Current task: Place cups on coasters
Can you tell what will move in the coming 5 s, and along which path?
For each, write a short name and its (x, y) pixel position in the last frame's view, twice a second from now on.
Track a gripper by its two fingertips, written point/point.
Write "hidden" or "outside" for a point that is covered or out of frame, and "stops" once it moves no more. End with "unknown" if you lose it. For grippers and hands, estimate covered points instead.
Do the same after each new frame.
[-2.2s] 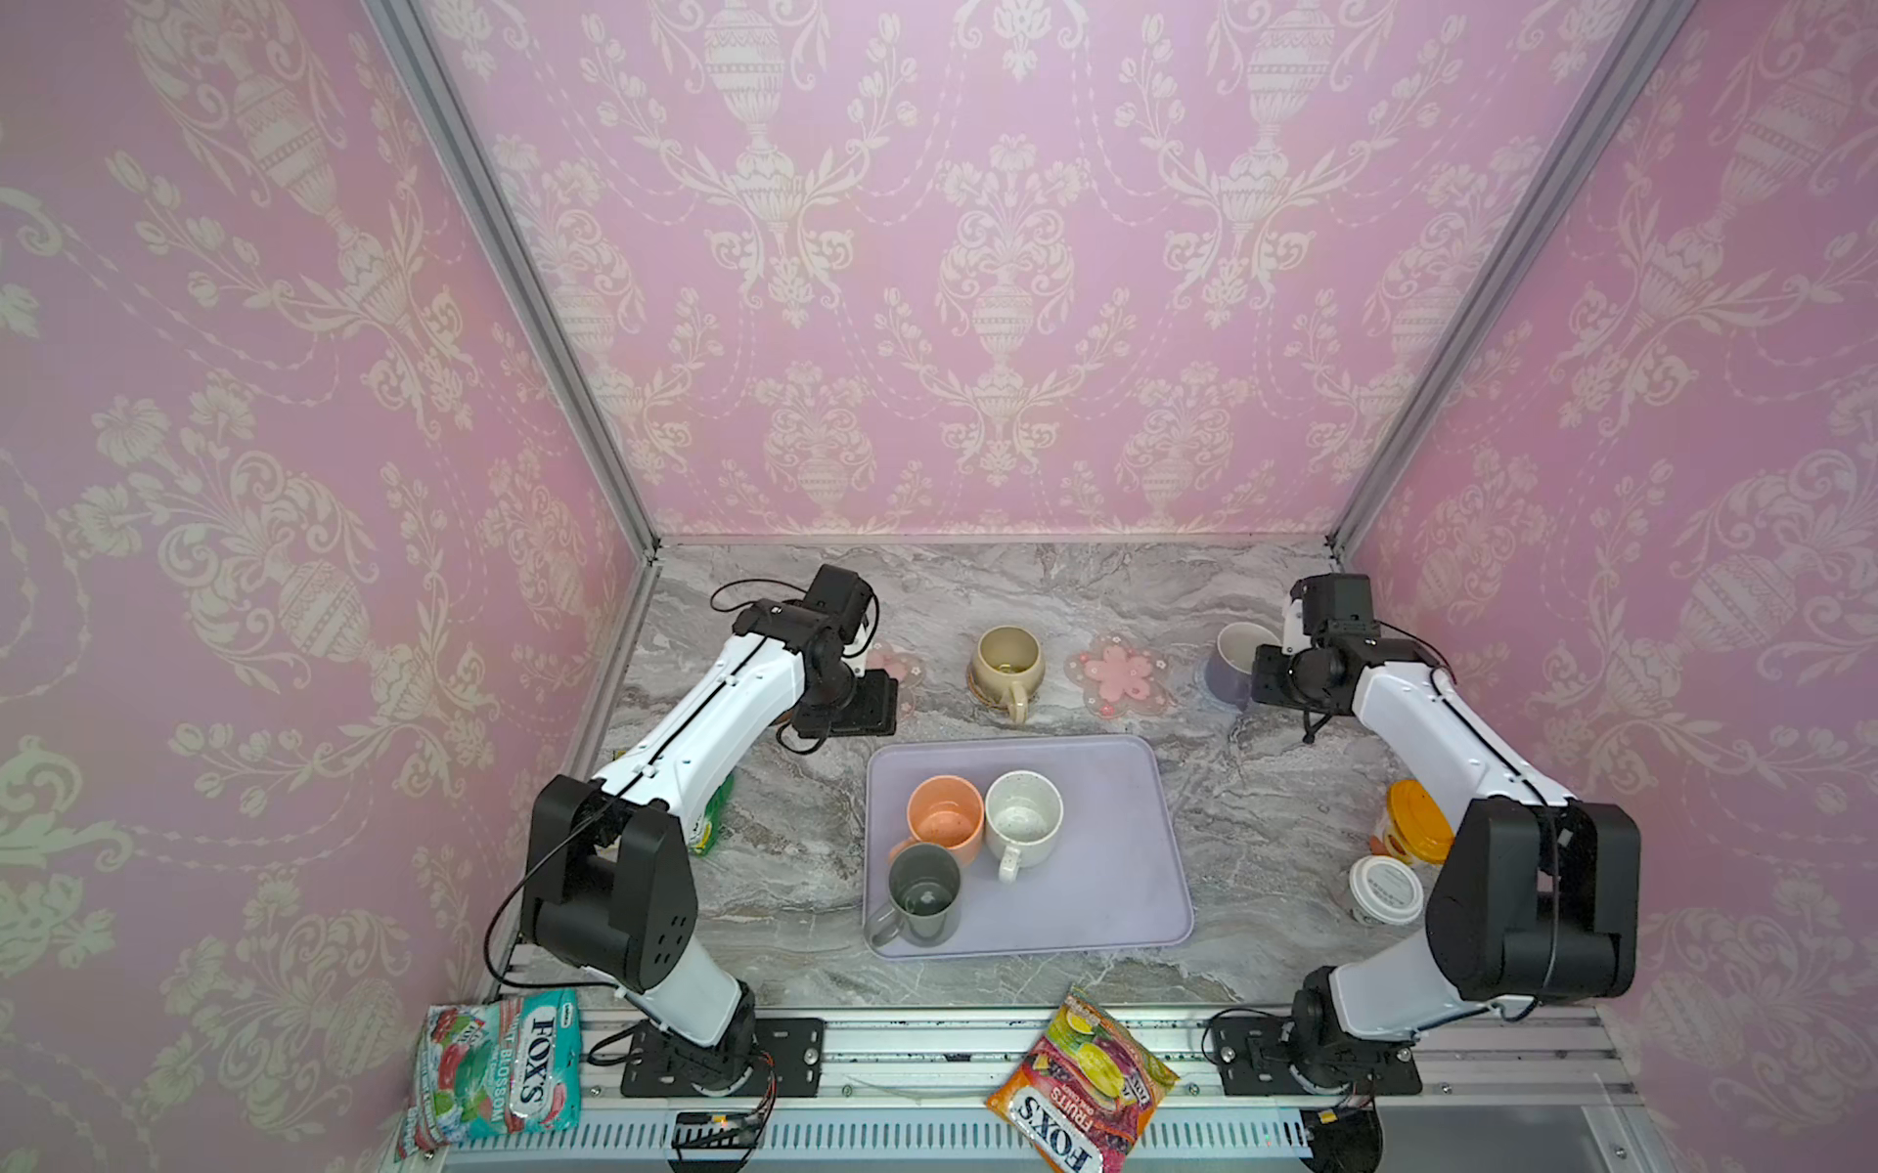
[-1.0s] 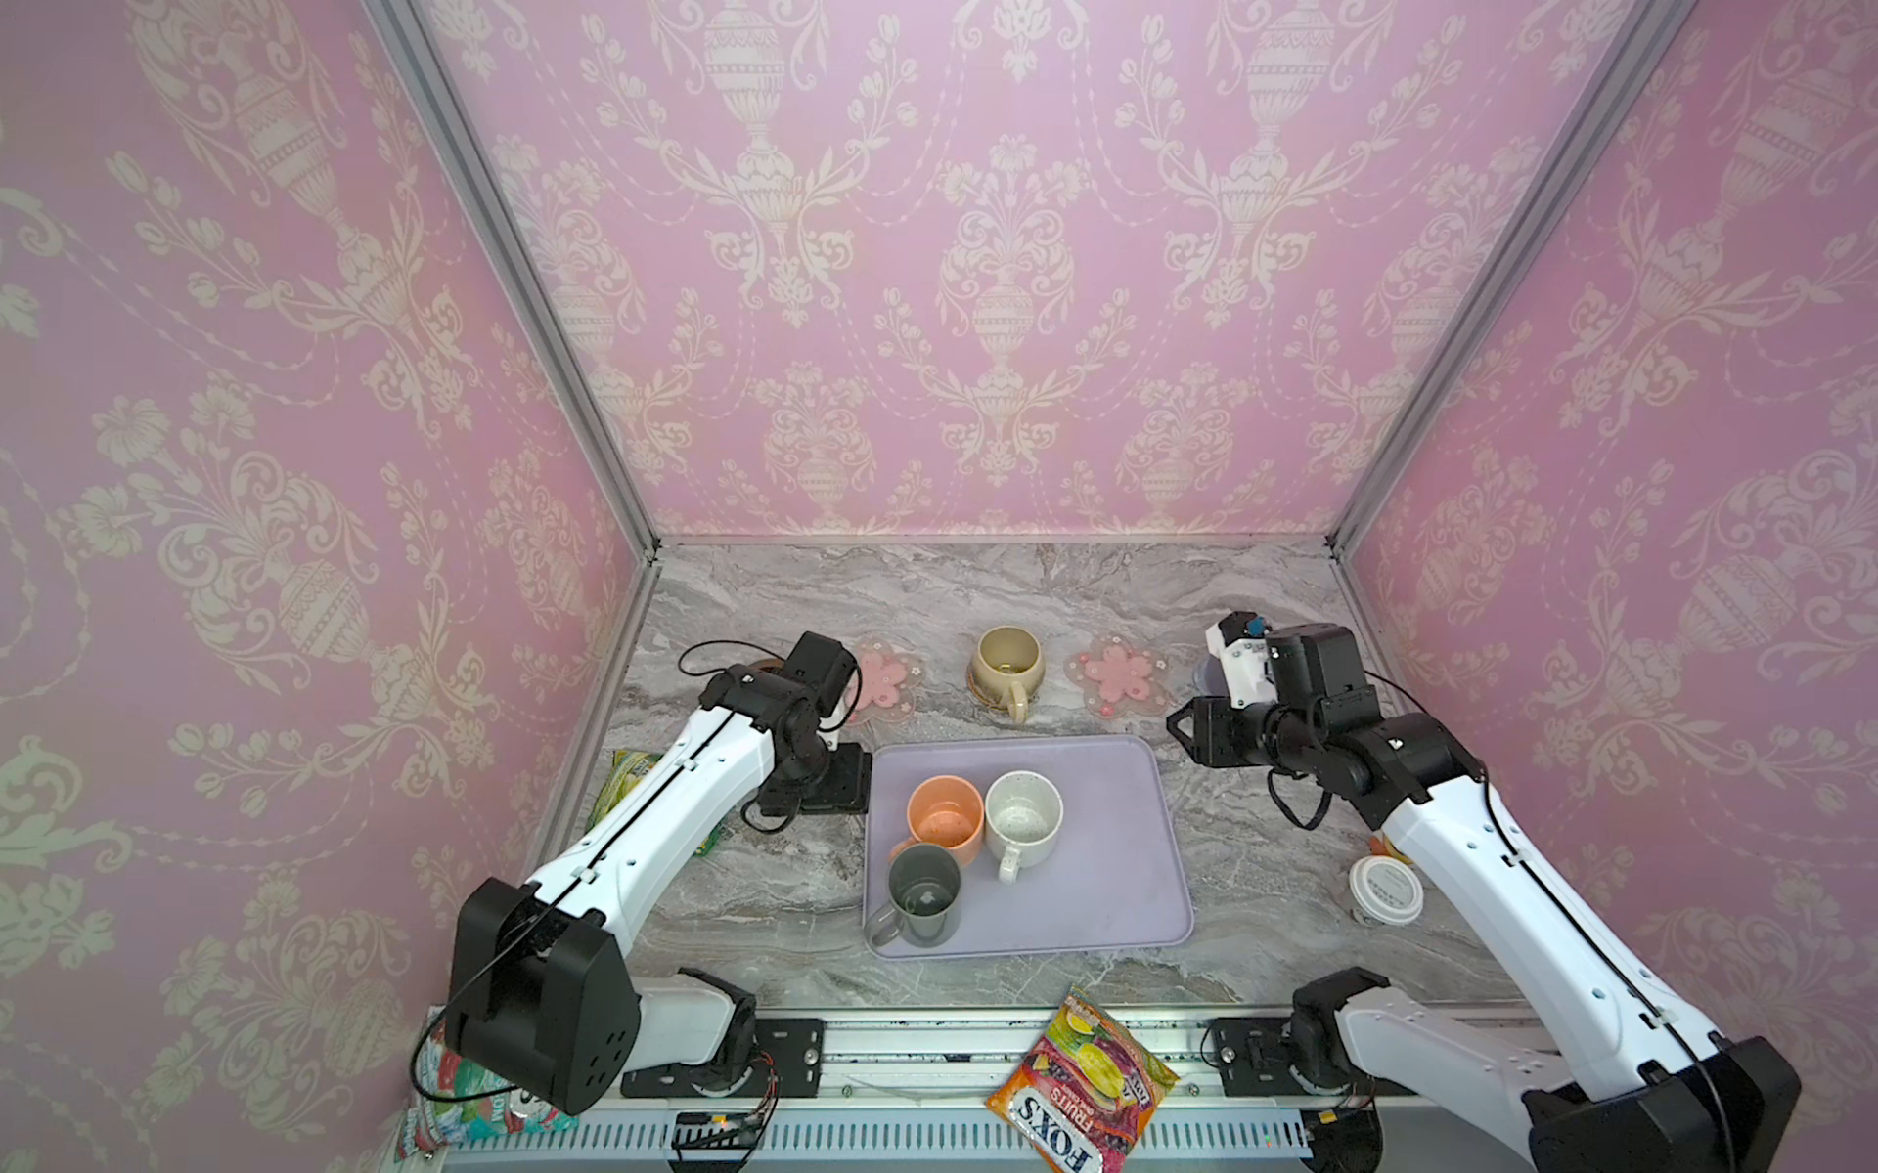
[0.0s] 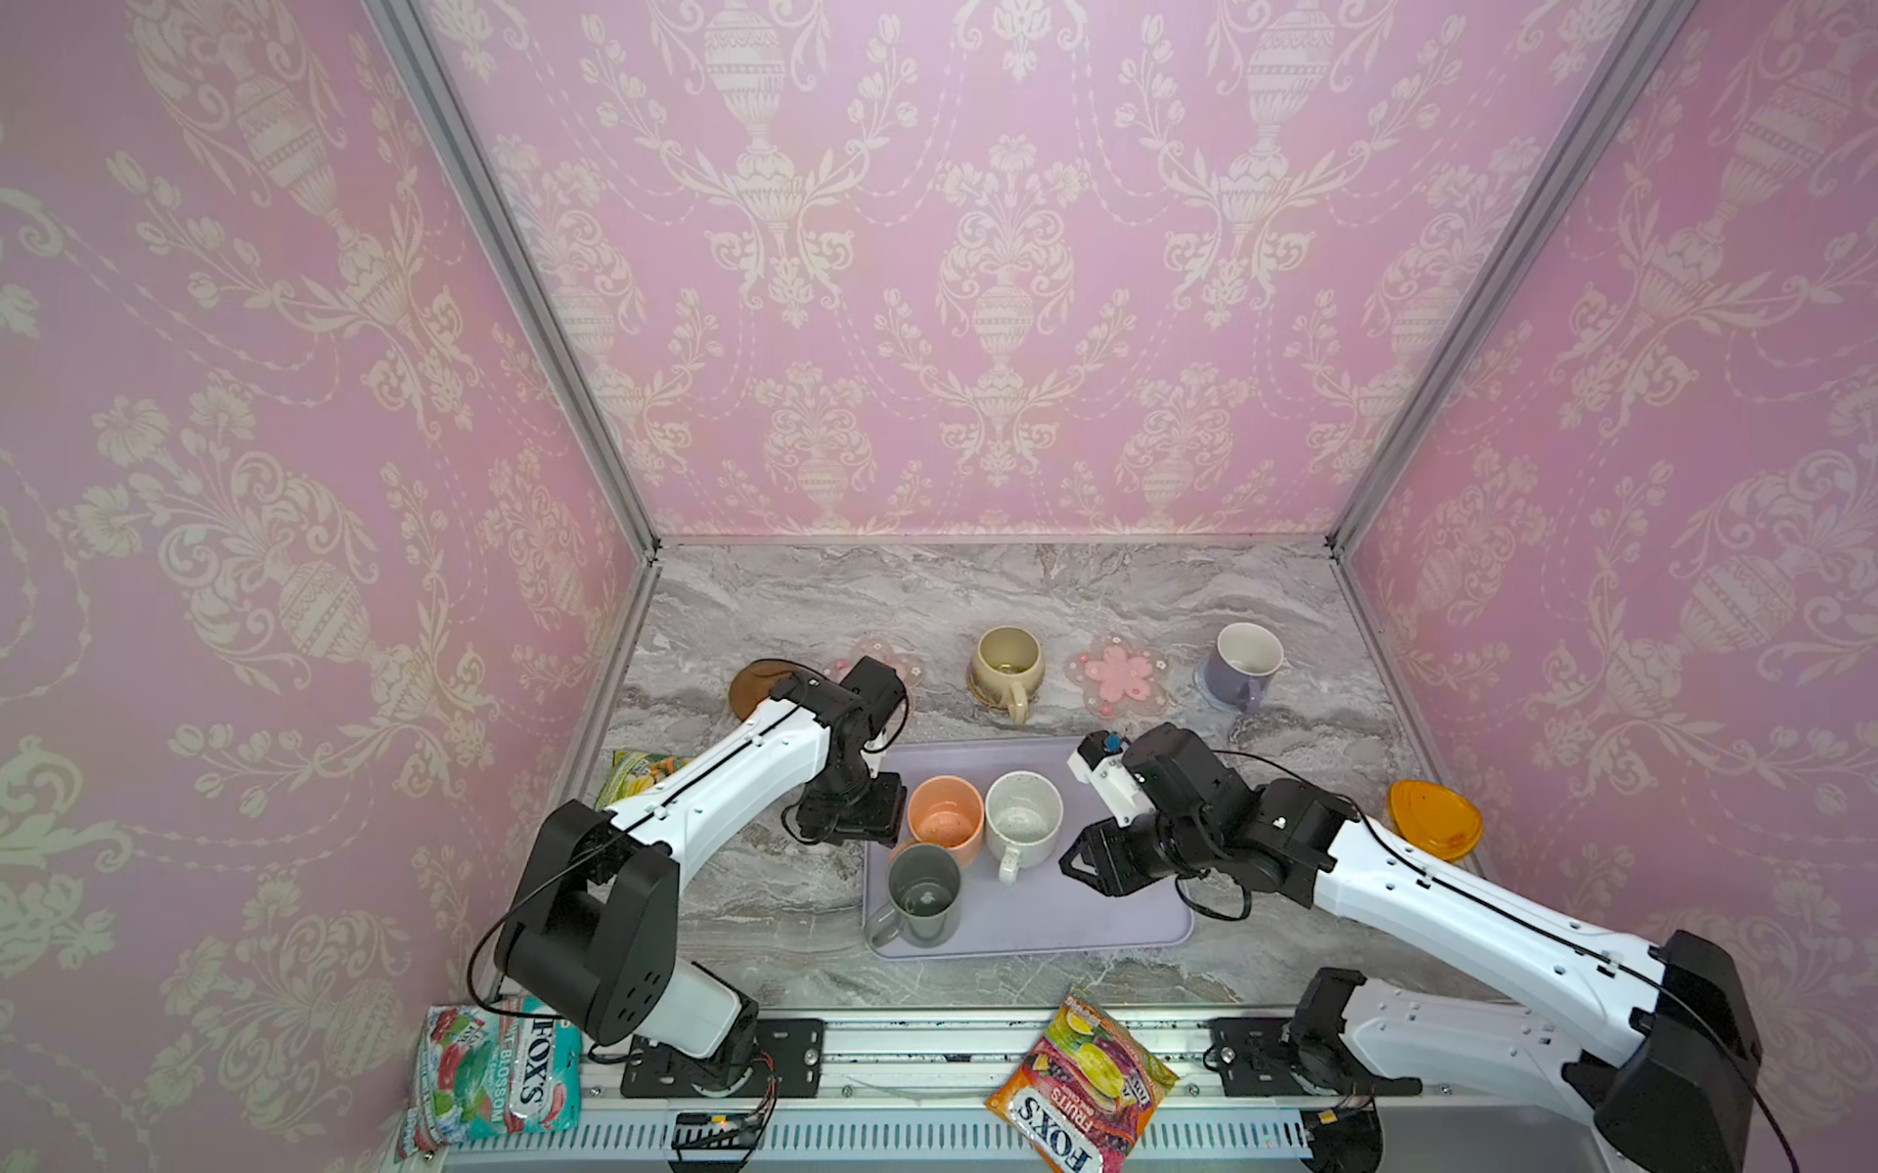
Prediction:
orange mug: (942, 818) (942, 818) (942, 818) (942, 818) (959, 815) (981, 824) (995, 830) stops
white mug: (1021, 818) (1021, 818) (1021, 818) (1024, 812) (1039, 809) (1056, 808) stops
robot's left gripper: (843, 841)/(893, 844) (846, 845)/(895, 847) (847, 846)/(896, 849) (855, 840)/(902, 843) (876, 834)/(922, 835) (914, 824)/(958, 828) (868, 774)/(917, 782) (792, 821)/(849, 831) (789, 863)/(846, 868) (818, 873)/(872, 871) (828, 879)/(880, 874)
robot's right gripper: (1061, 865)/(1080, 857) (1013, 904)/(1036, 893) (986, 880)/(1010, 870) (1005, 862)/(1028, 856) (1038, 852)/(1059, 847) (1068, 855)/(1089, 851) (1071, 847)/(1098, 840) (1032, 886)/(1059, 871) (995, 958)/(1020, 936) (966, 984)/(989, 961) (950, 982)/(973, 960)

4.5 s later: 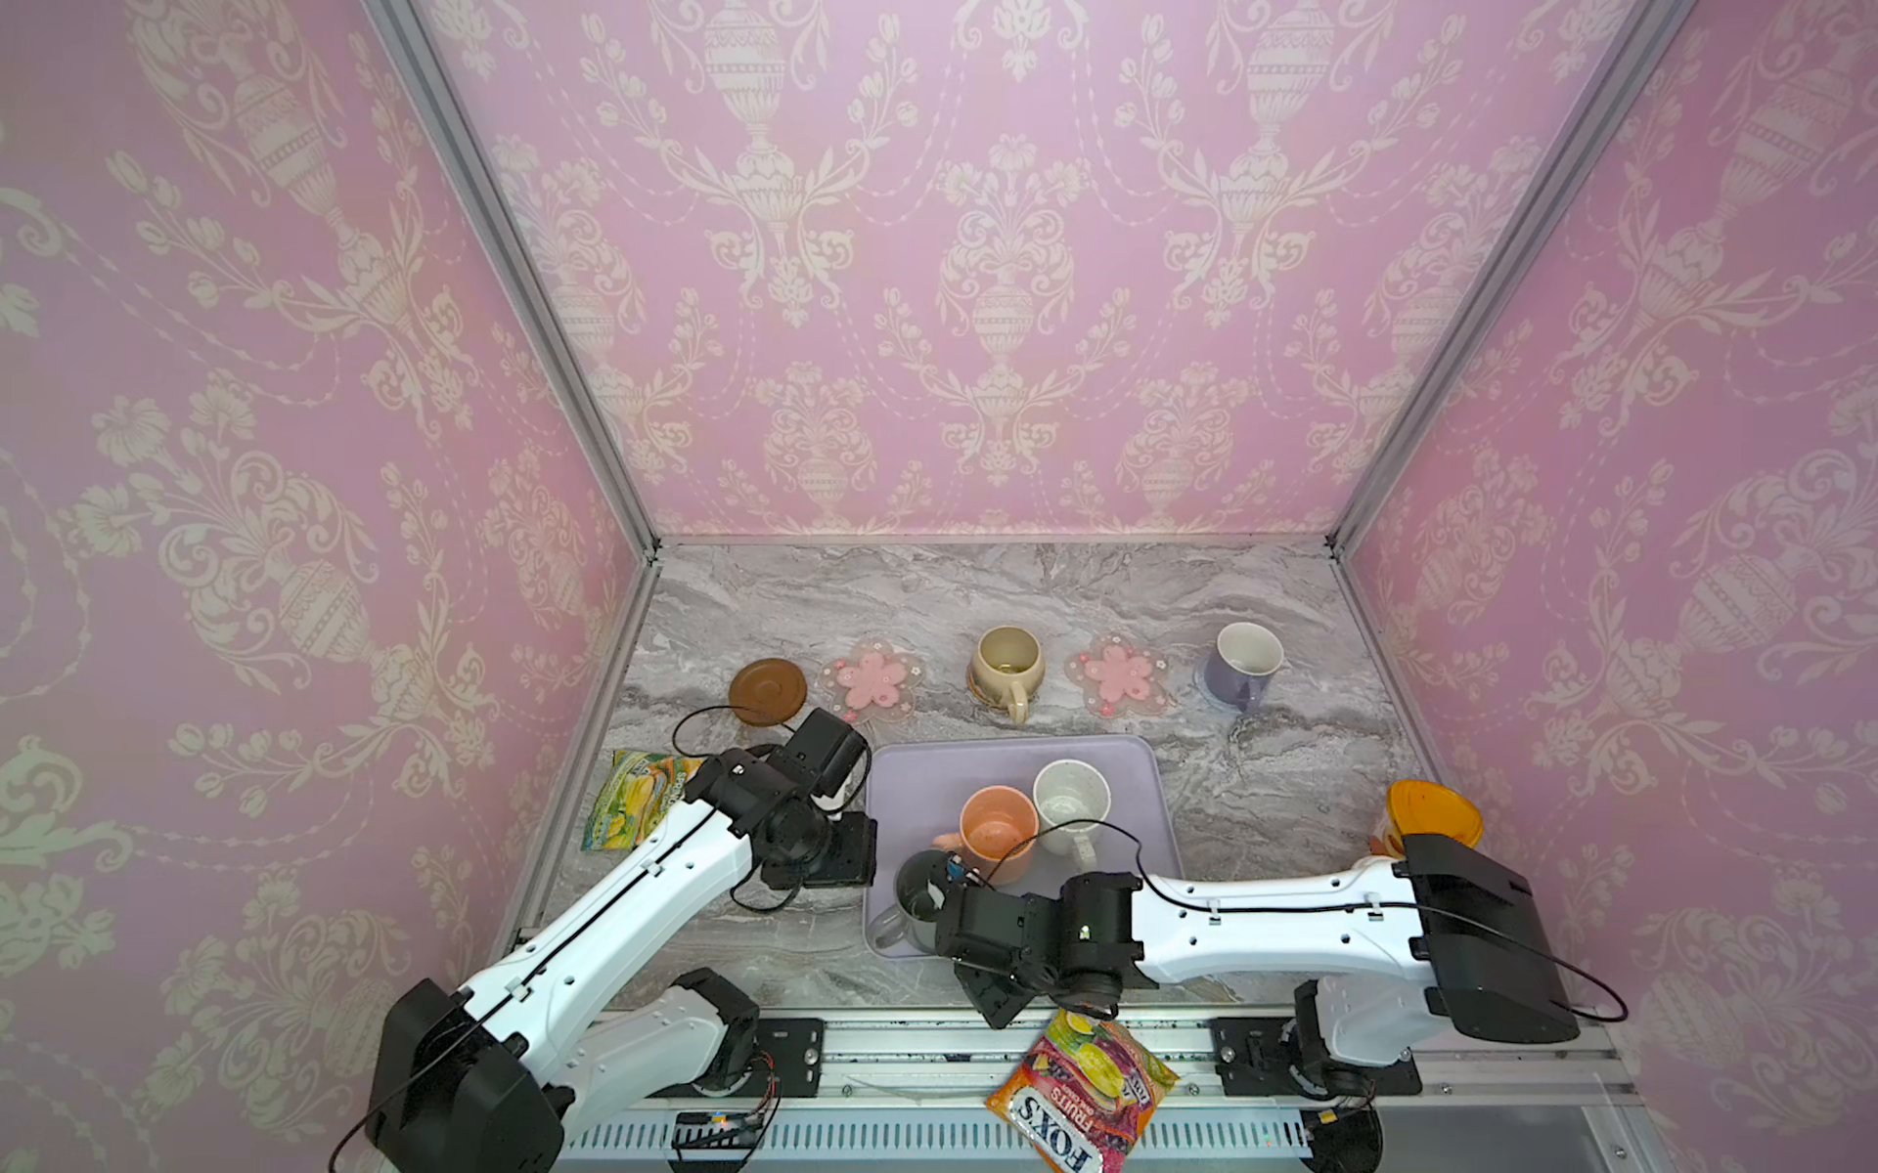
dark gray mug: (927, 894) (927, 892) (925, 888) (921, 884) (918, 878) (917, 862) stops
robot's left gripper: (820, 873)/(873, 871) (829, 879)/(881, 874) (835, 877)/(886, 872) (838, 874)/(889, 868) (841, 869)/(891, 863) (828, 850)/(882, 846) (799, 863)/(859, 864) (841, 880)/(897, 895) (879, 883)/(929, 900) (890, 888)/(918, 897) (893, 889)/(903, 891)
robot's right gripper: (965, 985)/(988, 962) (951, 980)/(973, 958) (932, 965)/(953, 943) (936, 944)/(957, 924) (928, 931)/(950, 913) (920, 913)/(942, 896) (962, 869)/(989, 851) (1043, 817)/(1076, 801) (1070, 812)/(1106, 798) stops

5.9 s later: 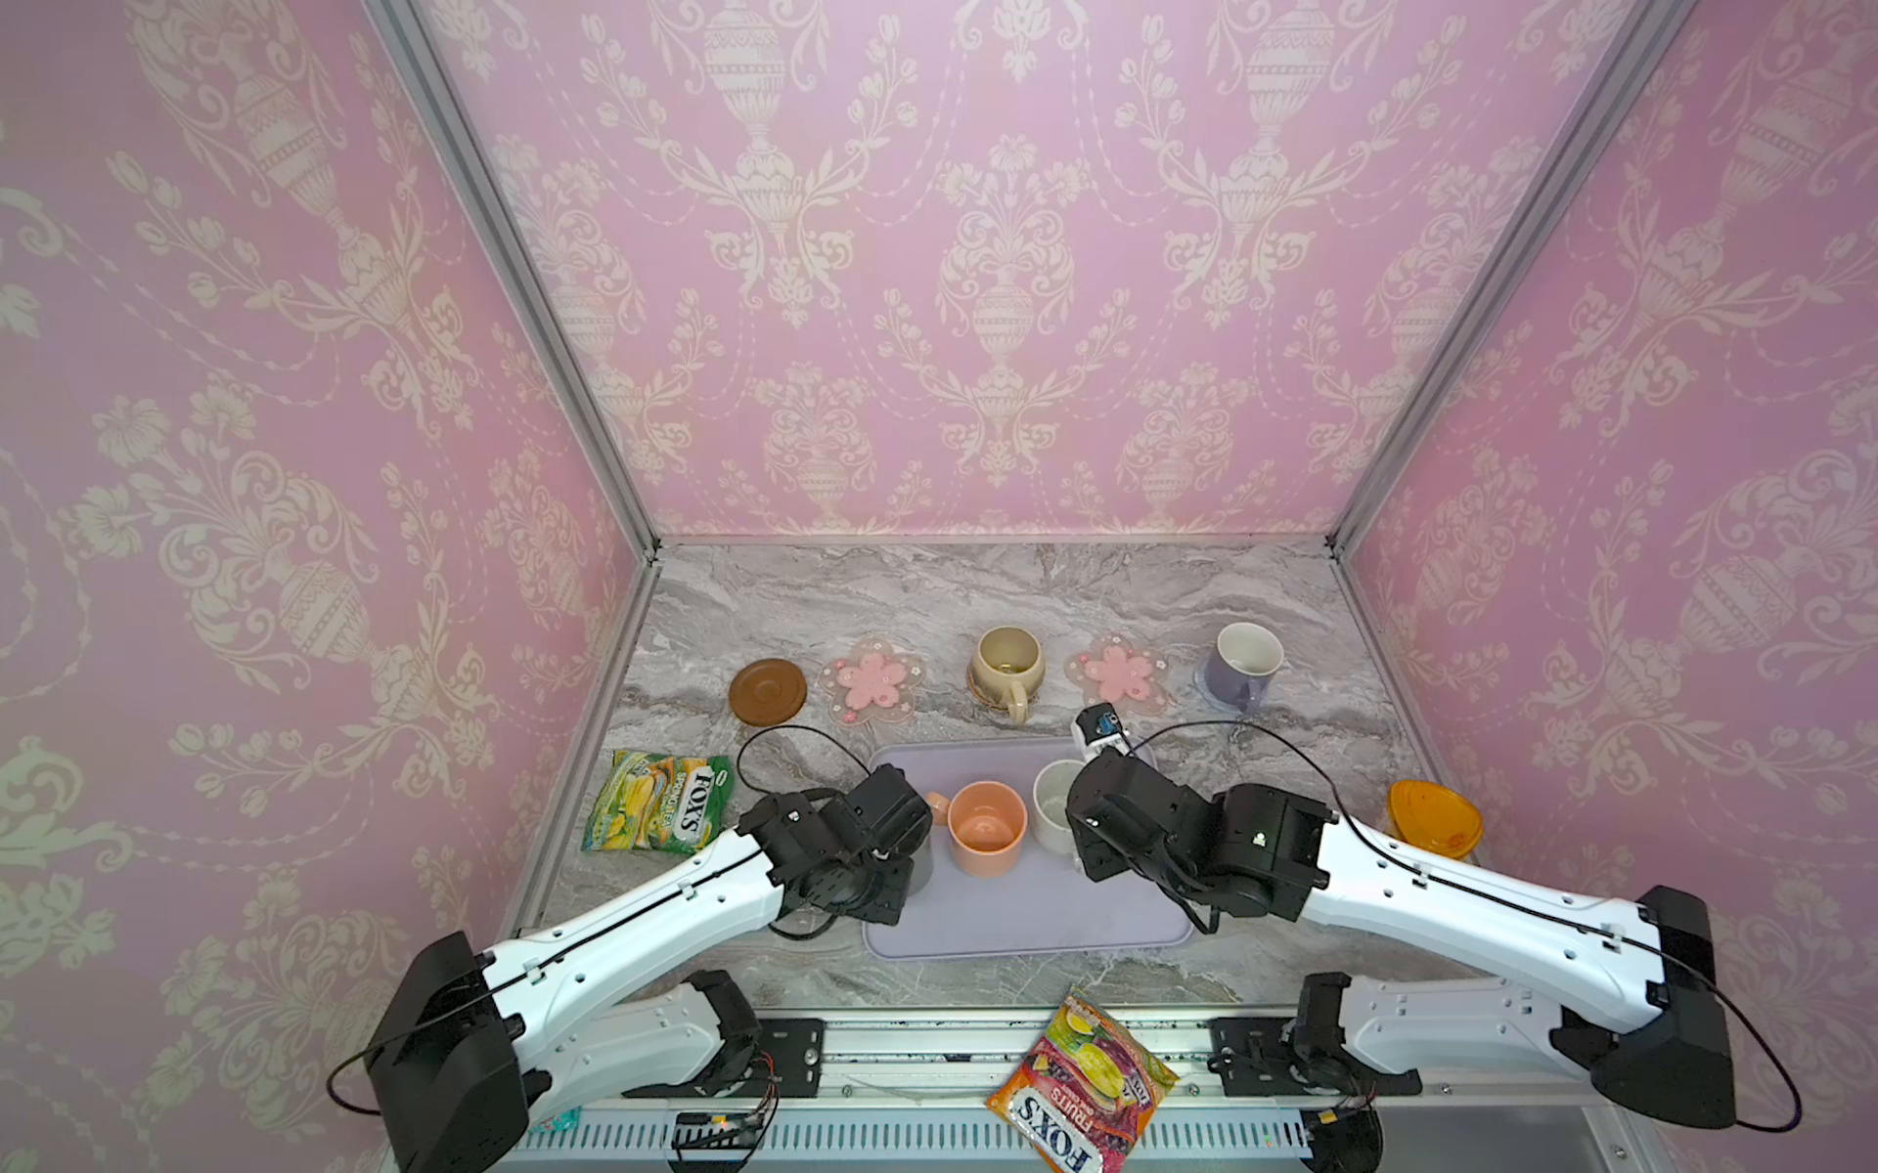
dark gray mug: (904, 853) (888, 820) (872, 787) (857, 754) (843, 716) (830, 679) (802, 655) (783, 646) (771, 650) stops
robot's left gripper: (876, 891)/(886, 893) (852, 874)/(863, 876) (849, 849)/(860, 853) (834, 807)/(845, 808) (839, 764)/(849, 765) (824, 720)/(834, 720) (791, 694)/(801, 693) (779, 678)/(788, 677) (758, 682)/(767, 681) stops
robot's right gripper: (1068, 812)/(1104, 798) (1063, 811)/(1099, 797) (1059, 808)/(1095, 793) (1078, 792)/(1115, 779) (1100, 789)/(1140, 778) (1114, 776)/(1156, 767) (1119, 756)/(1163, 748) (1106, 748)/(1149, 738) stops

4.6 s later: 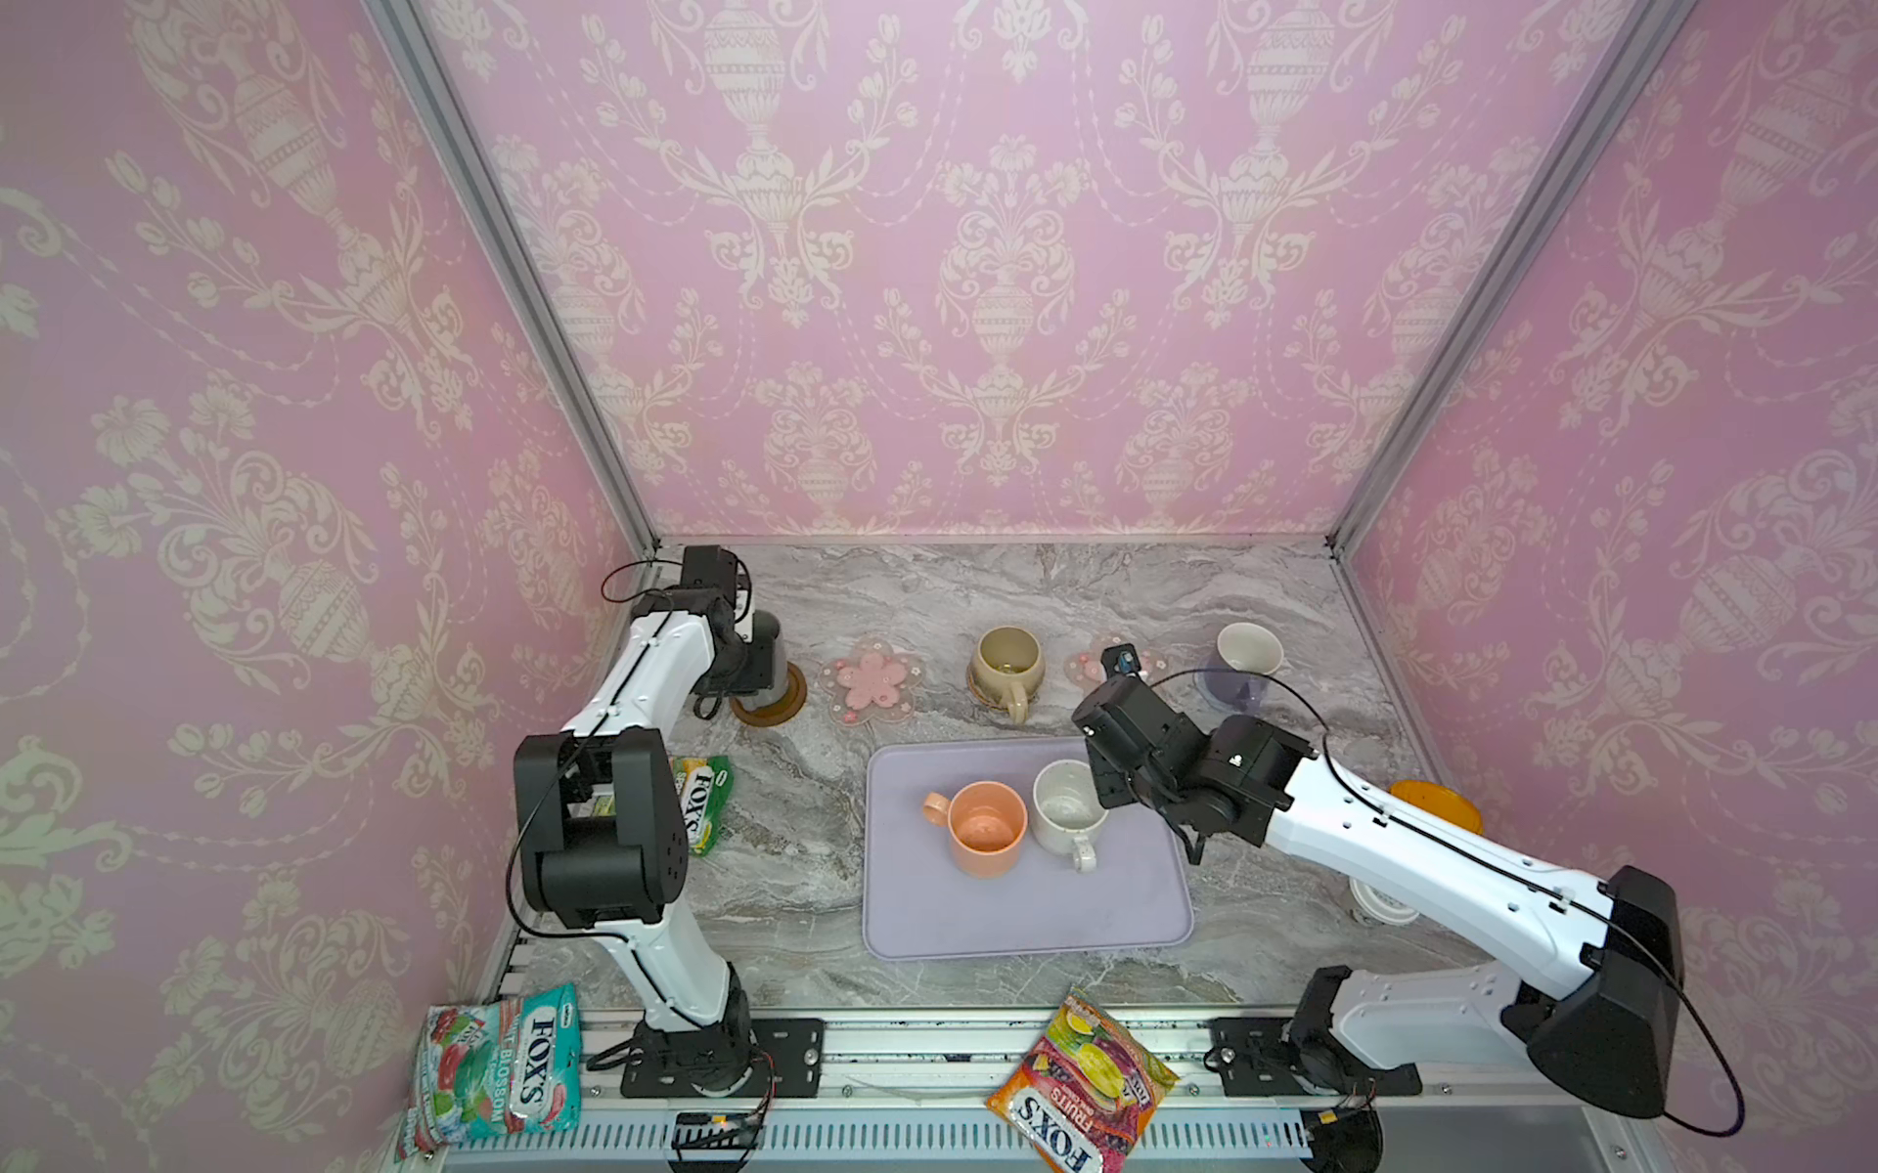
robot's left gripper: (744, 683)/(754, 683) (747, 688)/(756, 688) (752, 690)/(761, 689) (750, 694)/(761, 693) (737, 701)/(767, 697) (709, 696)/(749, 691) (710, 704)/(750, 699) (773, 727)/(810, 728) (844, 754)/(875, 758) stops
robot's right gripper: (1098, 751)/(1140, 741) (1095, 751)/(1137, 741) (1090, 749)/(1132, 739) (1090, 750)/(1132, 740) (1094, 749)/(1137, 741) (1105, 755)/(1149, 748) (1109, 773)/(1152, 767) (1109, 806)/(1150, 802) (1104, 807)/(1144, 804) (1094, 835)/(1132, 831) (1077, 867)/(1114, 858)

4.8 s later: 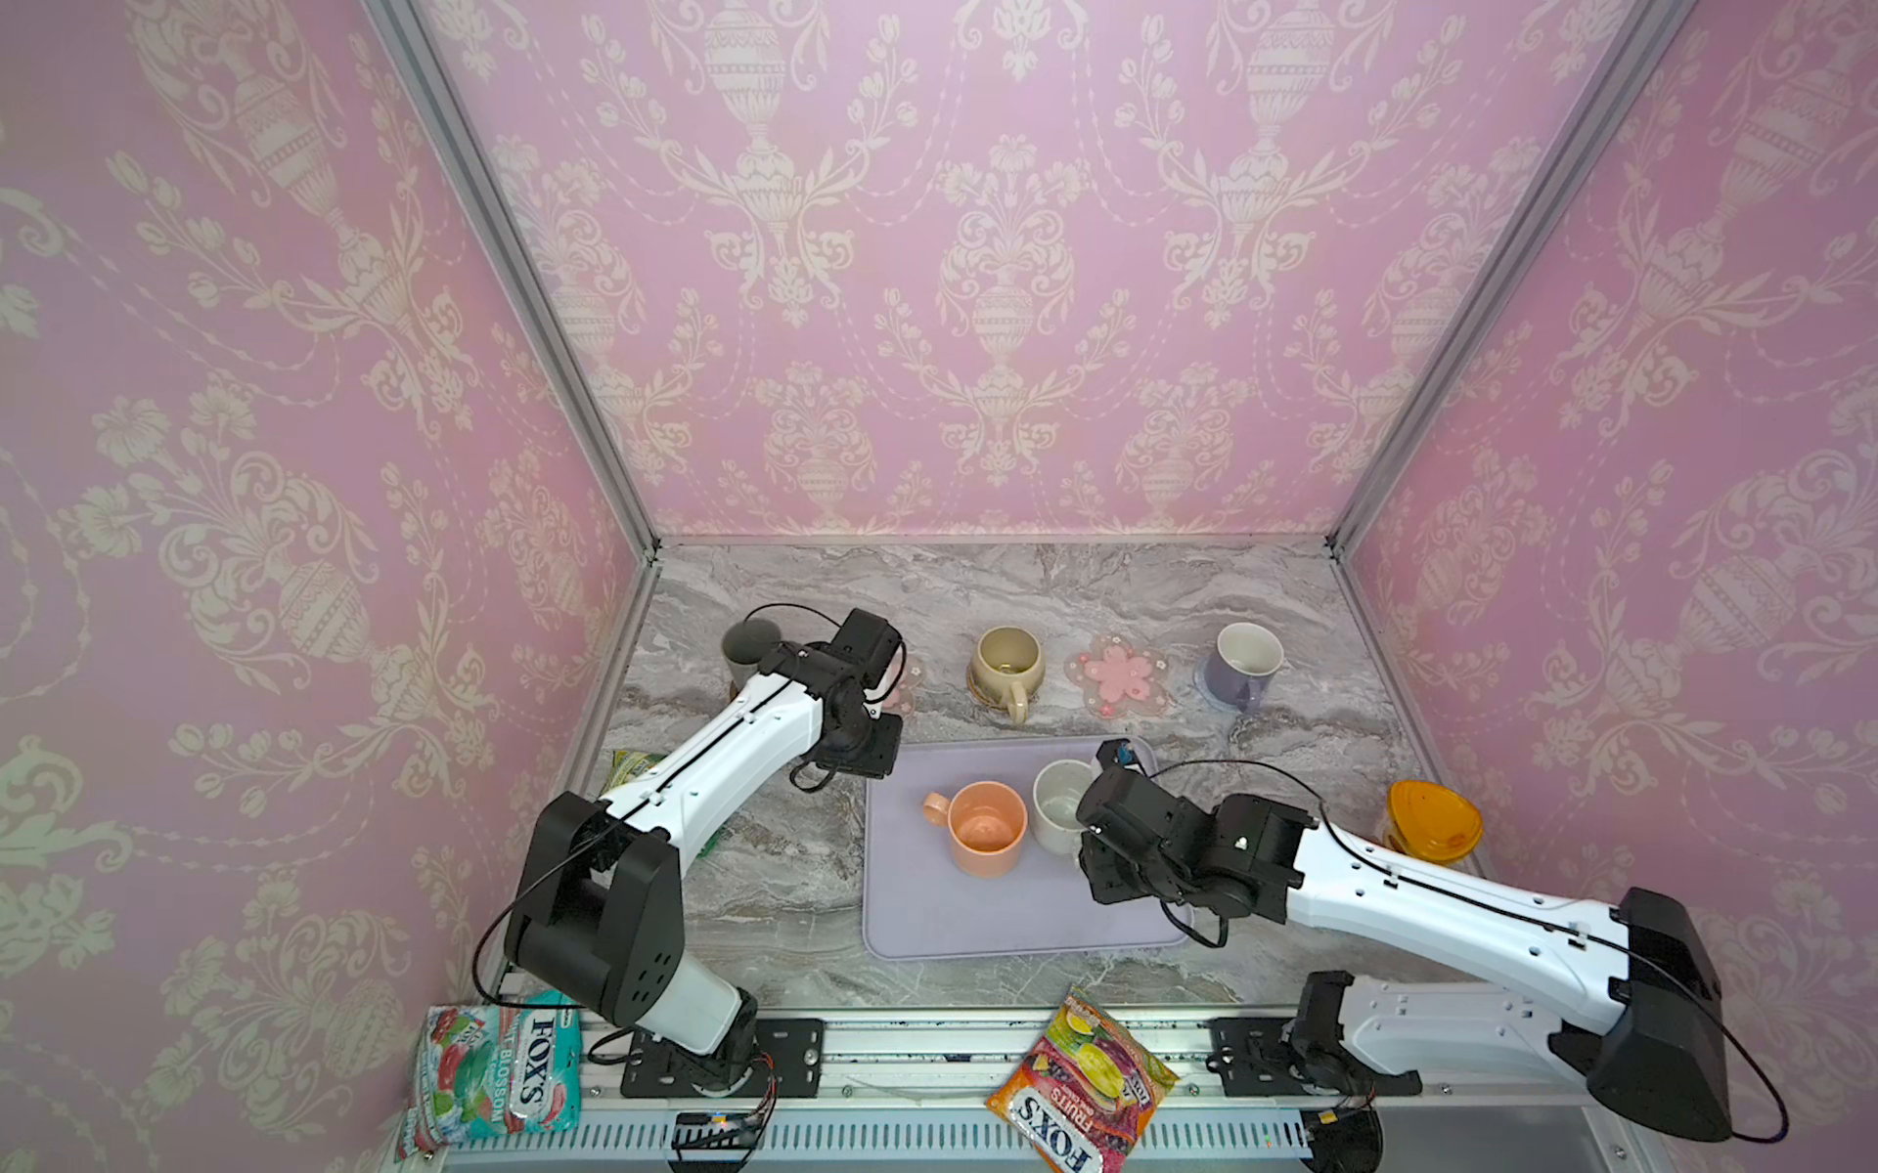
white mug: (1071, 806) (1071, 806) (1072, 806) (1075, 806) (1078, 806) (1080, 806) (1081, 806) (1083, 804) (1093, 800) (1117, 791) (1142, 779)
robot's right gripper: (1081, 858)/(1118, 851) (1073, 868)/(1110, 859) (1073, 871)/(1110, 862) (1089, 863)/(1126, 855) (1111, 855)/(1149, 848) (1106, 856)/(1143, 844) (1092, 853)/(1124, 840) (1097, 849)/(1115, 842) (1099, 845)/(1111, 840) (1127, 837)/(1140, 833) (1154, 822)/(1167, 819)

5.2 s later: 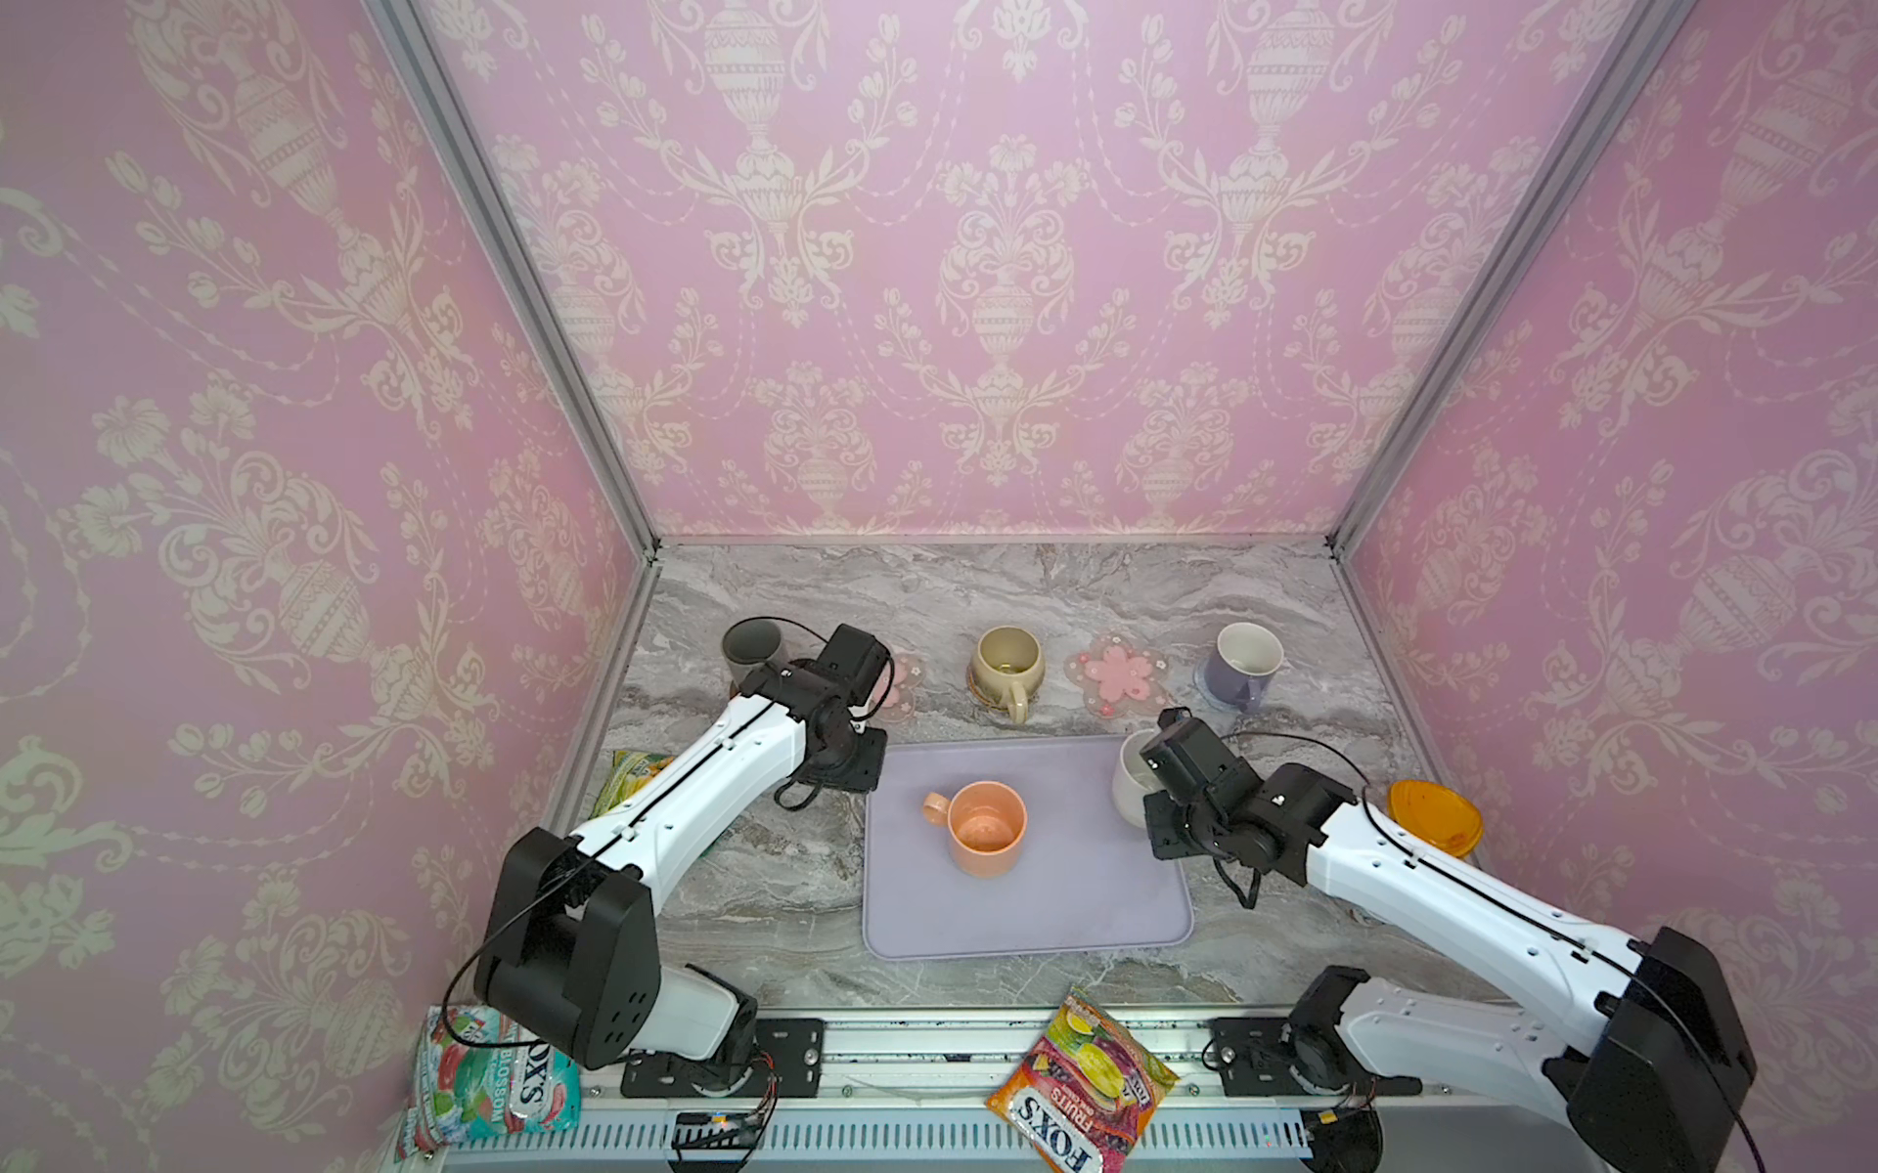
white mug: (1150, 774) (1148, 736) (1145, 697) (1142, 680) (1140, 669) (1137, 659) stops
robot's right gripper: (1161, 816)/(1174, 814) (1170, 784)/(1183, 782) (1155, 735)/(1167, 733) (1147, 709)/(1159, 707) (1141, 701)/(1153, 699) (1141, 683)/(1153, 681) stops

